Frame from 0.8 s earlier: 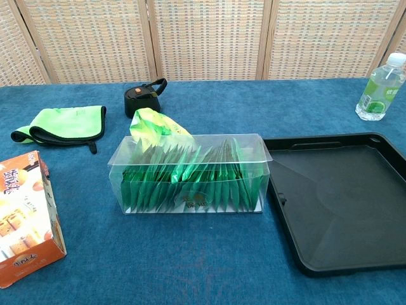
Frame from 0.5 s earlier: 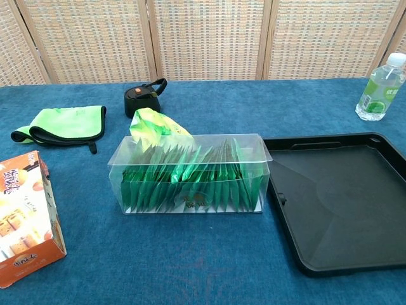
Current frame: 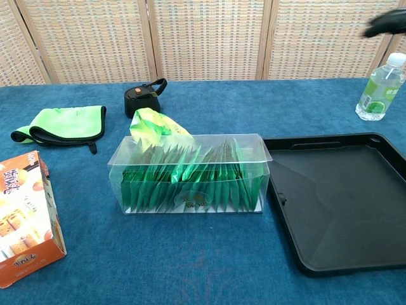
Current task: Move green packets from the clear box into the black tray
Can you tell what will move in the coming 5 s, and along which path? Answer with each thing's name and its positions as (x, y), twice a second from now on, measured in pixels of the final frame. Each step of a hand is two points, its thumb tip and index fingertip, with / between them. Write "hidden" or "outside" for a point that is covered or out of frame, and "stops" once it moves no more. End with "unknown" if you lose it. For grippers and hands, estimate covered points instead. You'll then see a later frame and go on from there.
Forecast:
clear plastic box with hinged lid: (190, 173) (190, 173) (190, 173) (189, 173) (189, 170) (189, 156) stops
five-fingered robot hand: (405, 79)/(364, 35) (295, 137)/(251, 89) (224, 172)/(182, 123) (215, 170)/(180, 125) (207, 152)/(178, 119) (199, 106)/(177, 84) (212, 88)/(197, 69) (218, 103)/(196, 78) (232, 146)/(203, 125) (235, 161)/(209, 144) (233, 165)/(211, 150)

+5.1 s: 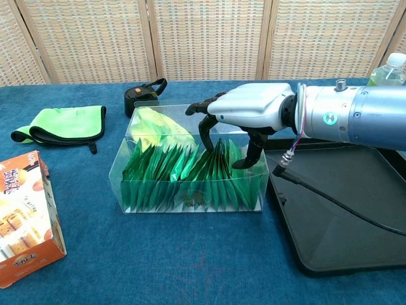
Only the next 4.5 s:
green tea packet: (210, 174) (211, 175) (212, 176) (213, 175) (212, 158) (235, 111) (309, 98) (326, 140) (325, 173) (325, 174)
green tea packet: (224, 175) (225, 175) (226, 176) (226, 176) (225, 163) (243, 115) (318, 102) (361, 157) (380, 198) (381, 198)
five-fingered robot hand: (232, 165)/(211, 151) (230, 162)/(218, 153) (230, 162)/(222, 157) (228, 159)/(224, 157) (226, 137)/(225, 134) (253, 84)/(251, 81) (337, 66)/(335, 64) outside outside outside

